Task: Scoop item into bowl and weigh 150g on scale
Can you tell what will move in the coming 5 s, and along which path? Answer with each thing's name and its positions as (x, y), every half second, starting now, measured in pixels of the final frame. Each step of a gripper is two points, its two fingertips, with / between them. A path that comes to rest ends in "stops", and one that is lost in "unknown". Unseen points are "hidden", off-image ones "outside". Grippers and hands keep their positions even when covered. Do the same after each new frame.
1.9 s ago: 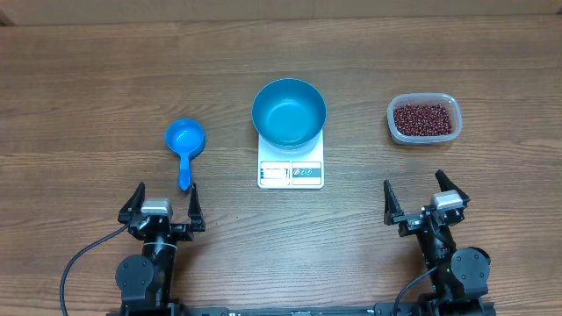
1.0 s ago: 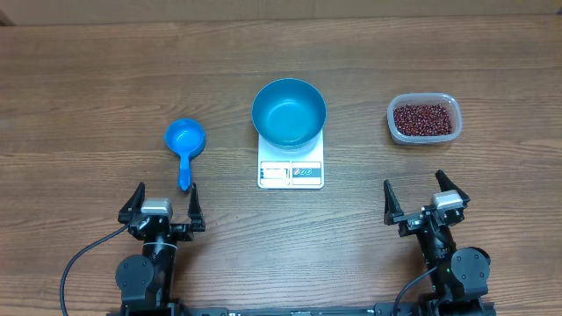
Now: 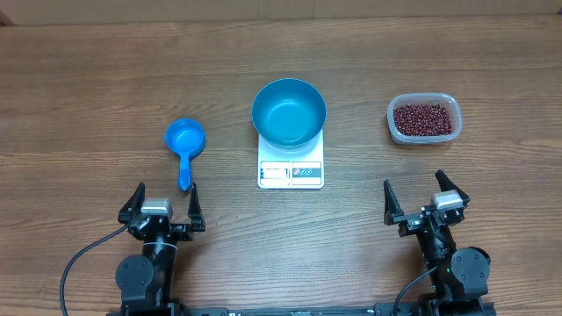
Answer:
robot's left gripper: (146, 185)/(193, 185) (146, 185)/(193, 185) (146, 185)/(194, 185) (146, 185)/(193, 185) (146, 185)/(194, 185) (147, 187)/(194, 187) (138, 193)/(189, 193) (135, 185)/(186, 185) (131, 169)/(183, 169) (133, 158)/(185, 160) (140, 158)/(189, 159)

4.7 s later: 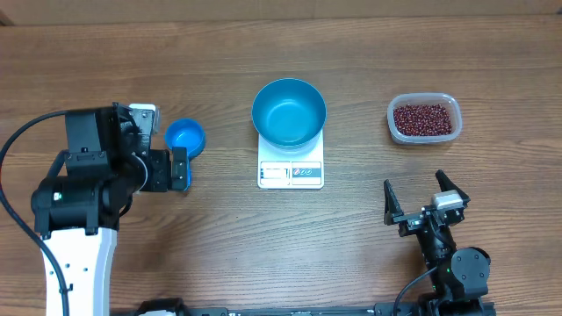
robot's left gripper: (135, 158)/(186, 159) (144, 158)/(190, 156) (128, 154)/(175, 147) (109, 156)/(156, 145) (113, 148)/(159, 135) (128, 157)/(169, 141) (142, 155)/(181, 139) (140, 154)/(178, 135) (140, 152)/(177, 131) (144, 161)/(180, 141) (145, 165)/(181, 144)

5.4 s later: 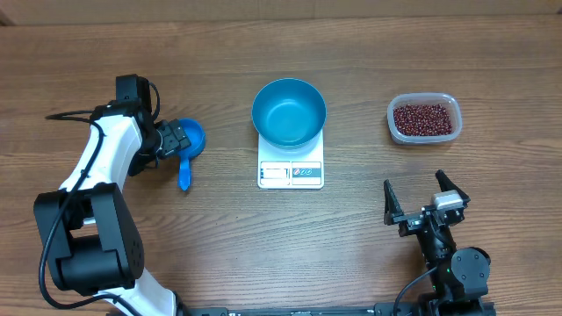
blue measuring scoop: (184, 147) (184, 147) (184, 147) (184, 147) (184, 147) (184, 147) (184, 147) (184, 147) (184, 150) (180, 154) (175, 155)
robot's left gripper: (145, 165)/(181, 145) (146, 167)/(182, 147) (146, 166)/(182, 146) (146, 167)/(182, 146) (146, 165)/(181, 144) (146, 161)/(181, 140) (155, 168)/(188, 146) (157, 167)/(185, 148) (165, 161)/(178, 152) (172, 156)/(172, 156) (164, 158)/(164, 158)

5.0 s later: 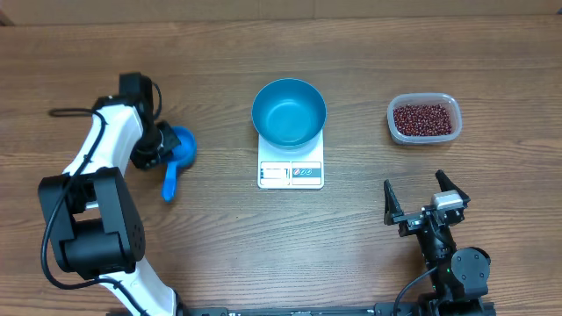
blue measuring scoop: (175, 155) (159, 137) (149, 148) (175, 165) (206, 173) (217, 171) (231, 170) (263, 166) (270, 157) (277, 149) (280, 146)
robot's left gripper: (164, 158)/(164, 158) (148, 139)/(148, 139) (135, 148)/(136, 148) (152, 164)/(152, 164) (191, 174)/(191, 174) (199, 173)/(200, 172) (217, 178)/(217, 178) (253, 177)/(253, 177) (262, 166)/(262, 166) (269, 160)/(269, 159) (273, 161)/(273, 161)
robot's right gripper: (388, 182)/(436, 172) (388, 182)/(436, 172) (388, 182)/(436, 172) (388, 182)/(436, 172) (388, 182)/(436, 172) (388, 182)/(436, 172) (388, 182)/(436, 172) (388, 182)/(436, 172) (392, 177)/(437, 171) (412, 174)/(451, 174) (370, 162)/(401, 152)

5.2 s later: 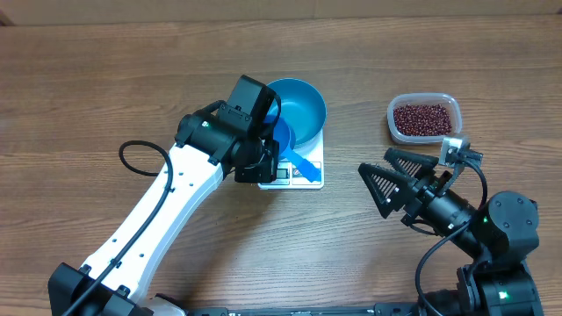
blue measuring scoop: (281, 145) (291, 120) (294, 111) (295, 111) (296, 117) (293, 126) (288, 124) (285, 115) (282, 107) stops
robot's left gripper: (276, 159)/(276, 159) (289, 136)/(289, 135) (294, 128)/(294, 128) (296, 127)/(296, 126) (299, 130)/(299, 129) (300, 143)/(300, 142) (283, 138)/(283, 137) (281, 129)/(281, 129) (277, 125)/(277, 125) stops
robot's right gripper: (363, 165)/(386, 151) (360, 139)/(373, 152) (340, 126)/(352, 139) (338, 125)/(351, 138) (340, 122)/(353, 136) (342, 122)/(357, 137) (344, 120)/(359, 135) (326, 122)/(340, 135) (310, 122)/(322, 132) (306, 124)/(314, 131) (307, 118)/(313, 125)

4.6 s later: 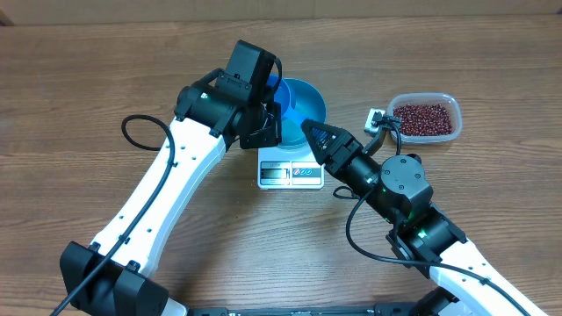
blue measuring scoop: (280, 104) (282, 104) (283, 105) (283, 105) (283, 106) (288, 105) (296, 101) (319, 109) (338, 123) (351, 139) (394, 141)
robot's left gripper: (277, 122)/(277, 122) (279, 124)/(279, 123) (279, 125)/(279, 125) (279, 126)/(279, 126) (279, 127)/(279, 126) (285, 145)/(282, 97) (269, 134)/(270, 83) (235, 130)/(259, 85) (225, 119)/(269, 104) (222, 119)/(269, 117) (222, 121)/(268, 119)
robot's right gripper: (307, 123)/(315, 131) (305, 117)/(310, 122) (305, 117)/(309, 121) (306, 119)/(306, 119) (306, 119)/(306, 119) (307, 119)/(307, 119) (318, 112)/(319, 112) (341, 110)/(342, 110) (357, 139)/(357, 139) (367, 147)/(367, 147) (404, 146)/(404, 146)

